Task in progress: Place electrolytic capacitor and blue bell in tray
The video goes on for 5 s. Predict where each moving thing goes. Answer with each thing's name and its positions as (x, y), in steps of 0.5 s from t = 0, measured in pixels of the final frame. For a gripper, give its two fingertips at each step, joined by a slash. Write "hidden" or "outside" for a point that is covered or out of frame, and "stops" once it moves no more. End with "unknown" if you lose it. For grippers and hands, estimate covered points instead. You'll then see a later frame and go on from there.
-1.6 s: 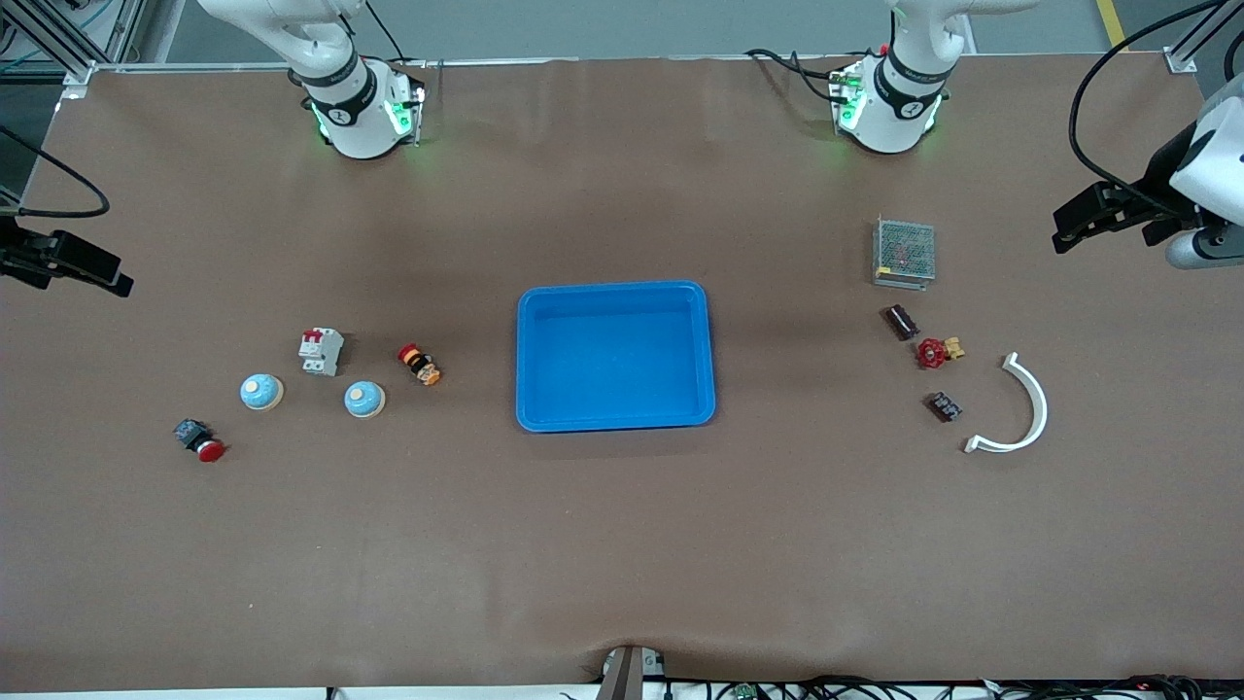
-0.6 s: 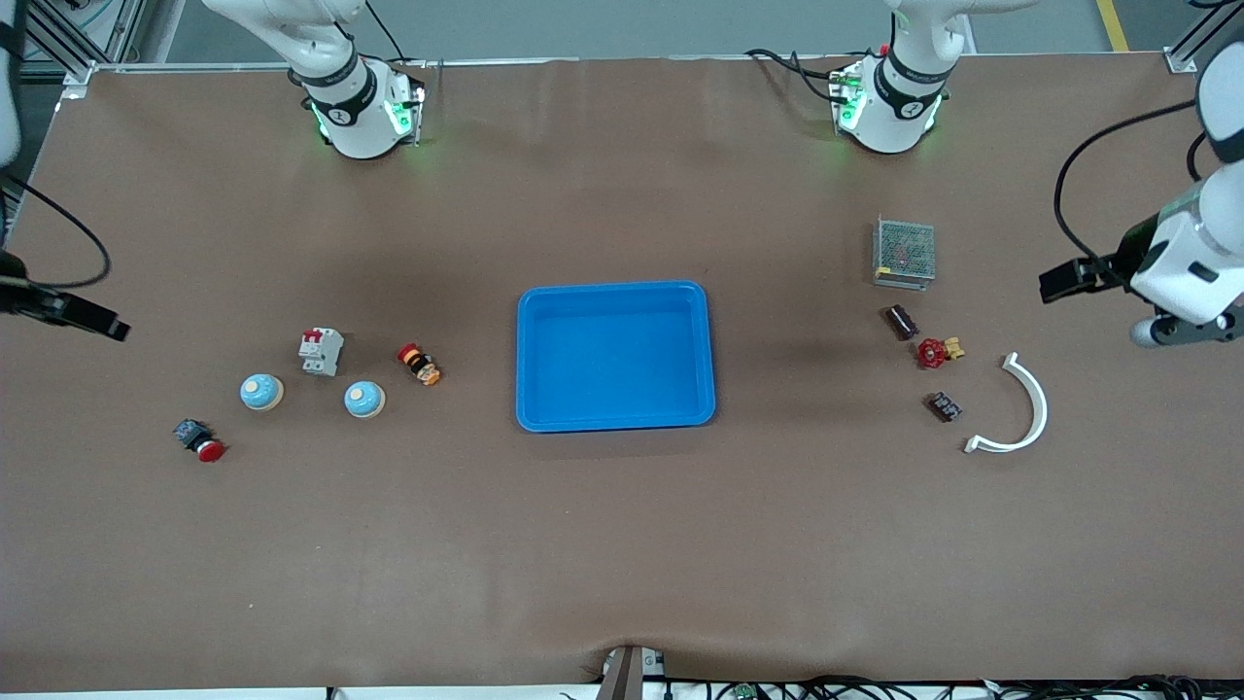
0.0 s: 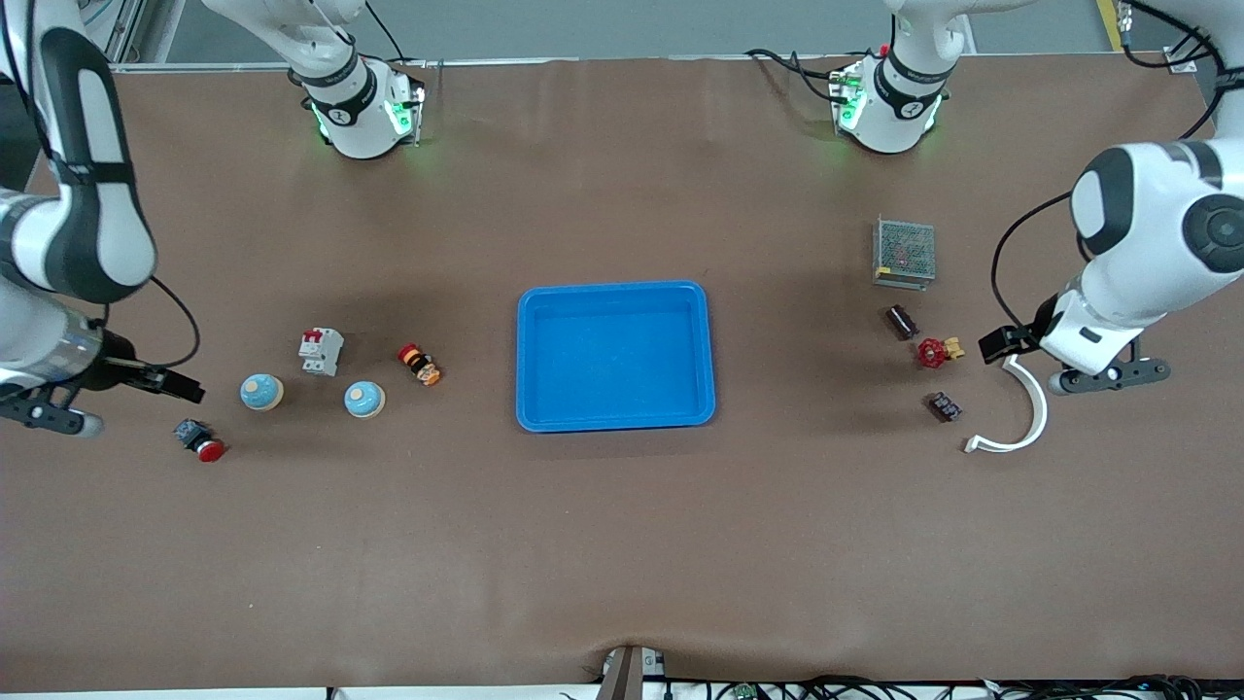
blue bell: (260, 391) (260, 391) (260, 391) (260, 391) (253, 382) (284, 370) (362, 364) (469, 360) (548, 369) (573, 378) (573, 381)
black electrolytic capacitor: (945, 406) (945, 406) (945, 406) (943, 407) (937, 412) (894, 414) (818, 410) (737, 390) (683, 371) (665, 352) (667, 346)
robot's left gripper: (990, 358)/(1049, 349) (972, 386)/(1014, 372) (948, 405)/(977, 384) (926, 415)/(948, 397) (930, 416)/(942, 406) (886, 422)/(898, 410) (804, 417)/(816, 403) (729, 396)/(740, 382) (681, 374)/(690, 359) (663, 352)/(670, 337) (666, 352)/(678, 321)
robot's right gripper: (144, 382)/(197, 396) (198, 398)/(247, 409) (226, 389)/(272, 399) (238, 394)/(284, 404) (240, 390)/(274, 394) (229, 372)/(260, 386) (347, 360)/(370, 388) (456, 348)/(474, 379) (539, 361)/(553, 393) (559, 370)/(572, 401) (554, 368)/(572, 407)

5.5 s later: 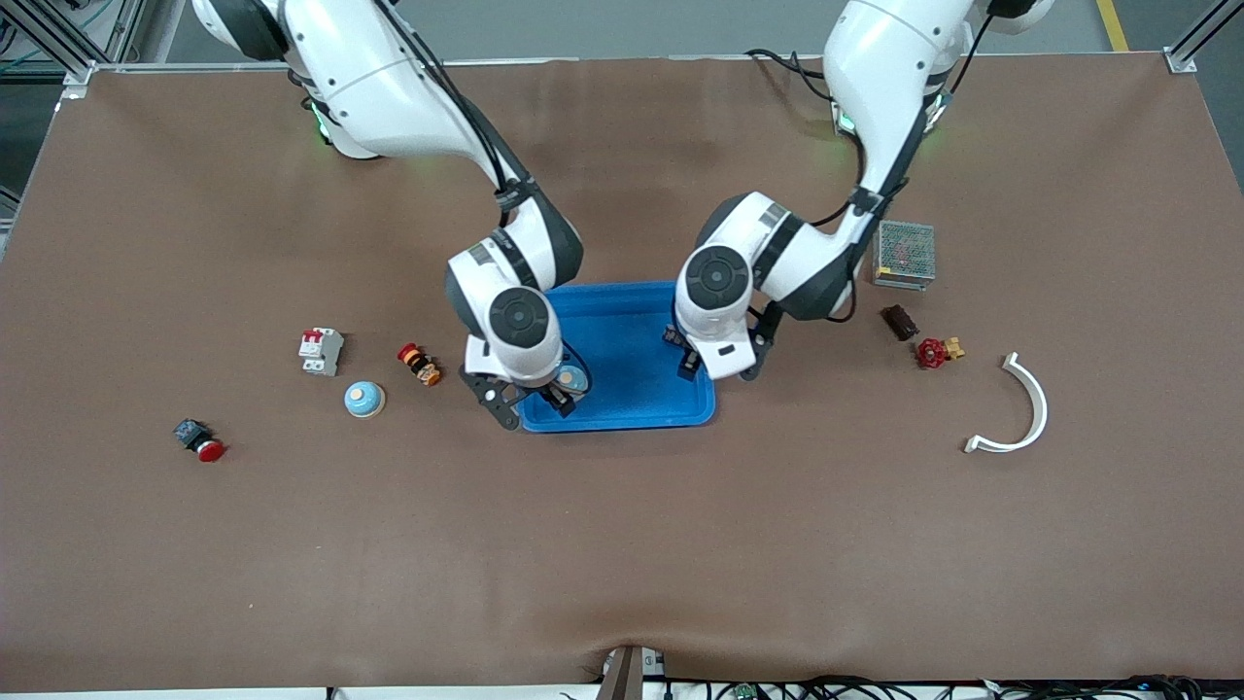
blue bell: (363, 399) hidden (363, 399) (363, 399) (363, 399) (363, 399) (363, 399) (368, 392) (375, 381) (421, 359) (516, 323)
dark brown electrolytic capacitor: (902, 321) hidden hidden hidden hidden hidden hidden hidden hidden (778, 388) (709, 400)
robot's left gripper: (694, 365)/(714, 318) (783, 363)/(812, 316) (856, 347)/(890, 305) (872, 340)/(904, 305) (888, 344)/(920, 313) (891, 337)/(920, 312) (892, 337)/(910, 322) (884, 351)/(898, 340) (851, 374)/(864, 362) (764, 398)/(775, 384) (709, 406)/(719, 390)
robot's right gripper: (522, 366)/(556, 403) (395, 390)/(448, 411) (343, 418)/(396, 426) (315, 421)/(366, 424) (324, 409)/(374, 410) (344, 400)/(393, 402) (344, 398)/(393, 401) (345, 396)/(389, 398) (341, 390)/(374, 394) (409, 357)/(441, 367) (504, 313)/(530, 333)

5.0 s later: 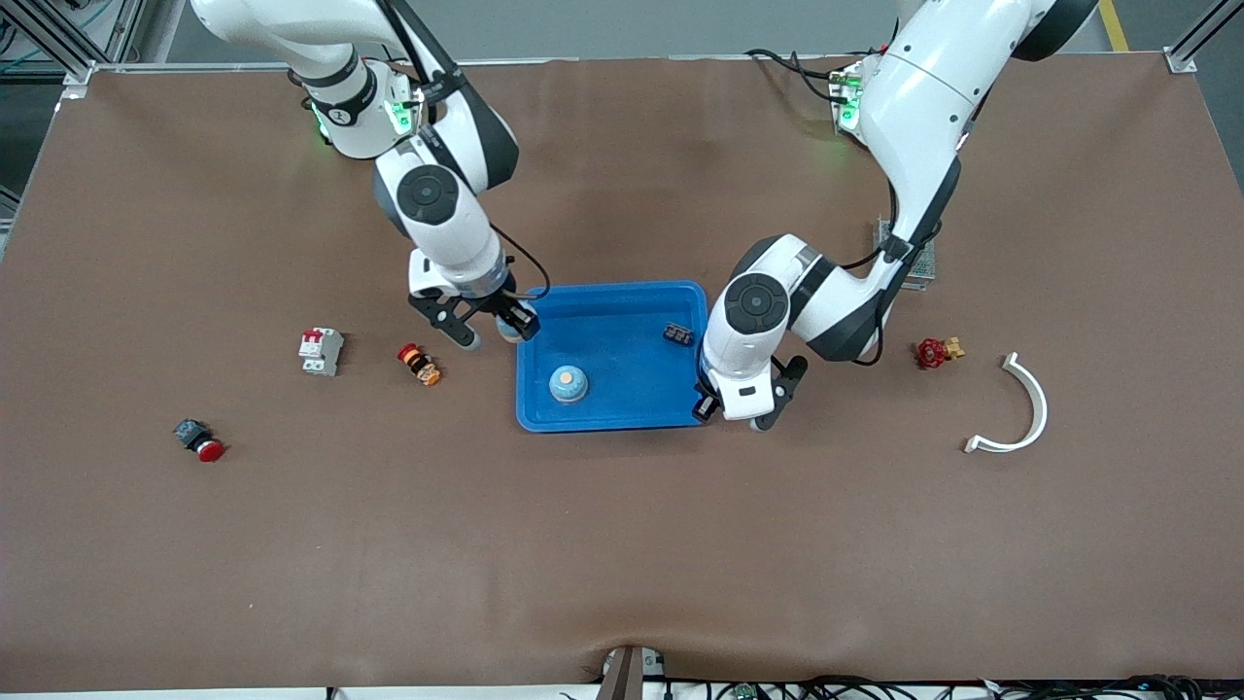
blue bell: (515, 323) (547, 321) (562, 327) stops
dark brown electrolytic capacitor: (709, 401) (688, 391) (675, 387) stops
robot's left gripper: (710, 406)/(719, 390) (689, 391)/(699, 376) (679, 391)/(688, 376) (664, 401)/(680, 377) (698, 432)/(727, 388) (784, 434)/(826, 392) (914, 394)/(975, 359) (991, 340)/(1064, 316) (1072, 269)/(1157, 259) (1074, 232)/(1161, 224) (1067, 228)/(1151, 221)
robot's right gripper: (502, 313)/(528, 333) (537, 308)/(559, 331) (553, 314)/(574, 337) (553, 317)/(575, 341) (532, 314)/(568, 348) (412, 349)/(465, 369) (264, 390)/(323, 398) (87, 385)/(153, 382) (9, 344)/(86, 347) outside/(66, 290) (1, 264)/(84, 269)

